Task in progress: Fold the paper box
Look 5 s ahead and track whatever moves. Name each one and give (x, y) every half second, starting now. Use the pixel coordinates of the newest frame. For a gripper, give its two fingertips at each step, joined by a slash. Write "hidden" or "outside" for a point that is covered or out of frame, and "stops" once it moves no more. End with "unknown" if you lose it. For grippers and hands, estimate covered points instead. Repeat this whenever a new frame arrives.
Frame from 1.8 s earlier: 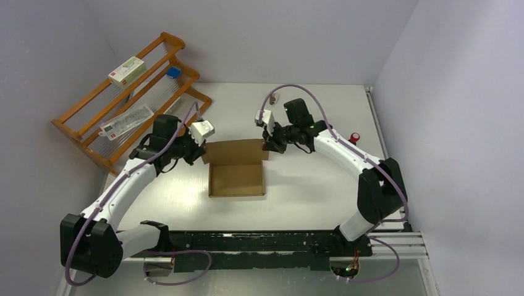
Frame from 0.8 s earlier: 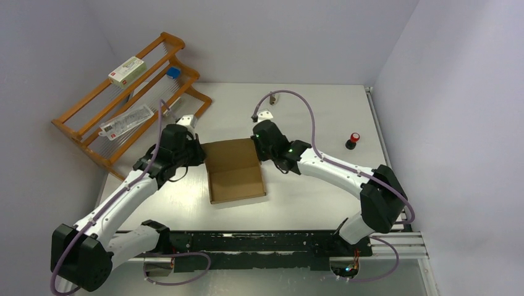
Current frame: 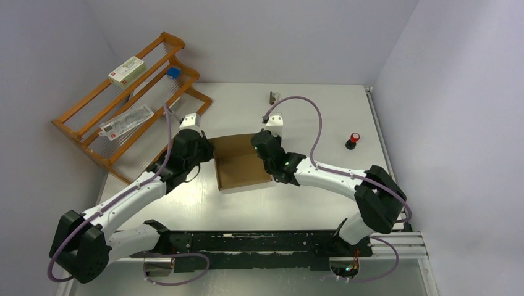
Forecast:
brown cardboard box: (242, 162) (240, 164) (239, 169) (239, 177) (245, 181) (245, 182) (246, 182) (246, 182) (247, 183) (247, 183) (245, 175)
robot's left gripper: (214, 146)/(214, 146) (217, 152)/(217, 152) (218, 162)/(218, 162) (217, 171)/(218, 171) (214, 182)/(218, 182) (202, 181)/(213, 179) (202, 164)/(218, 162) (215, 176)/(224, 175) (221, 183)/(227, 183) (221, 187)/(225, 187) (217, 179)/(223, 178)
robot's right gripper: (264, 141)/(264, 141) (266, 149)/(267, 149) (266, 160)/(269, 160) (259, 167)/(272, 166) (256, 176)/(275, 172) (259, 177)/(281, 171) (263, 152)/(287, 149) (263, 173)/(284, 169) (262, 178)/(278, 176) (260, 180)/(271, 179) (257, 167)/(269, 166)

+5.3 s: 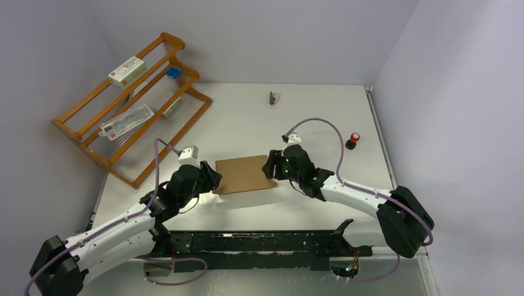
robot's left gripper: (212, 176)/(221, 175) (216, 185)/(223, 184) (218, 186)/(224, 185) (217, 187)/(223, 186) (218, 187)/(223, 186) (220, 184)/(223, 183) (212, 169)/(222, 167) (188, 143)/(209, 141) (177, 148)/(199, 149) (167, 147)/(189, 146) (166, 147)/(187, 146)
robot's right gripper: (263, 168)/(276, 167) (267, 179)/(276, 178) (267, 177)/(270, 177) (268, 180)/(272, 180) (271, 186)/(276, 186) (272, 183)/(274, 184) (273, 173)/(280, 173) (258, 179)/(274, 171) (247, 189)/(260, 172) (241, 202)/(247, 181) (245, 196)/(246, 185)

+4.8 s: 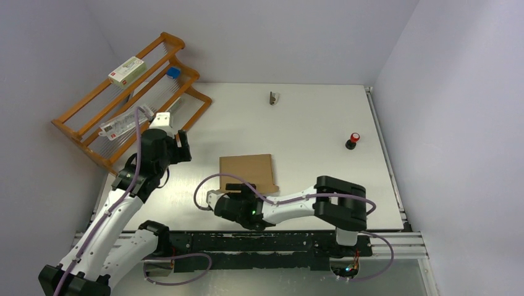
robot's left gripper: (166, 147)/(188, 146) (166, 147)/(187, 146) (165, 147)/(186, 146) (154, 145)/(177, 142) (153, 146)/(176, 143) (163, 146)/(184, 146) (178, 146)/(197, 151) (192, 150)/(208, 161) (193, 153)/(207, 163) (195, 155)/(208, 164) (203, 148)/(213, 157)
robot's right gripper: (244, 199)/(246, 183) (247, 189)/(247, 186) (240, 188)/(241, 187) (241, 171)/(241, 171) (240, 164)/(240, 163) (240, 164)/(243, 155) (263, 162)/(274, 148) (271, 171)/(281, 164) (270, 166)/(273, 164) stops

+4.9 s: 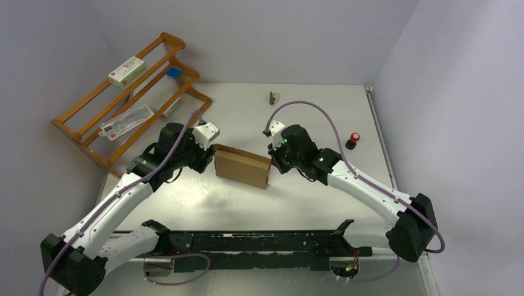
brown cardboard box: (242, 167) (241, 168) (240, 169) (240, 169) (237, 173) (236, 176) (237, 178) (236, 179) (235, 180) (238, 179) (240, 179)
robot's left gripper: (201, 149)/(212, 159) (204, 146)/(211, 153) (211, 151)/(213, 153) (213, 152)/(213, 152) (209, 158)/(209, 158) (207, 164)/(207, 164) (208, 167)/(208, 167) (209, 169)/(209, 169) (206, 168)/(206, 168) (206, 168)/(206, 168) (212, 166)/(212, 166)
robot's right gripper: (273, 162)/(273, 162) (271, 163)/(271, 163) (271, 164)/(271, 164) (272, 164)/(272, 164) (269, 164)/(269, 164) (264, 166)/(265, 166) (265, 164)/(265, 164) (265, 167)/(265, 167) (263, 168)/(263, 168) (264, 170)/(264, 170) (269, 169)/(269, 169)

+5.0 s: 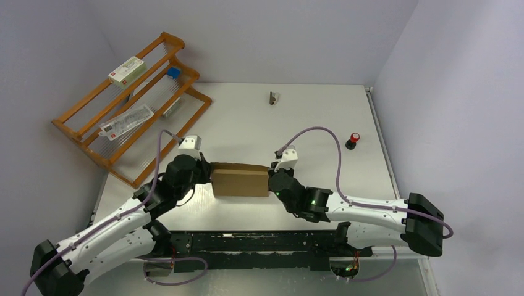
brown cardboard box: (240, 179) (244, 190) (248, 201) (251, 208) (251, 211) (251, 210) (251, 208) (247, 197) (246, 189) (246, 183) (245, 182)
robot's left gripper: (213, 165)/(213, 165) (215, 169)/(215, 169) (220, 183)/(220, 183) (215, 186)/(221, 187) (211, 178)/(226, 180) (207, 192)/(222, 192) (213, 207)/(226, 206) (219, 193)/(226, 194) (217, 165)/(222, 167) (217, 168)/(221, 169) (220, 173)/(223, 175)
robot's right gripper: (269, 169)/(269, 169) (271, 171)/(271, 171) (273, 178)/(274, 178) (263, 182)/(280, 176) (258, 192)/(280, 182) (266, 188)/(287, 183) (260, 199)/(279, 195) (262, 191)/(273, 187) (262, 175)/(271, 171) (264, 170)/(272, 164) (267, 183)/(274, 176)

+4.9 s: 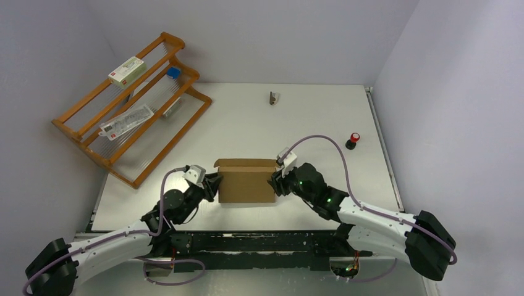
brown cardboard box: (246, 181) (239, 187) (232, 192) (227, 192) (226, 192) (225, 191) (224, 177) (224, 149) (228, 152) stops
robot's left gripper: (220, 174)/(223, 175) (217, 171)/(220, 172) (222, 168)/(227, 171) (205, 173)/(226, 172) (194, 193)/(215, 189) (197, 196)/(217, 193) (200, 197)/(218, 193) (218, 182)/(235, 180) (211, 167)/(229, 165) (184, 131)/(206, 128) (177, 120)/(199, 126)
robot's right gripper: (267, 180)/(275, 173) (264, 181)/(271, 174) (255, 200)/(262, 194) (250, 180)/(265, 174) (250, 188)/(262, 187) (253, 190)/(258, 192) (253, 185)/(253, 185) (250, 151)/(250, 151) (258, 151)/(258, 151) (260, 154)/(262, 152) (259, 154)/(270, 145)

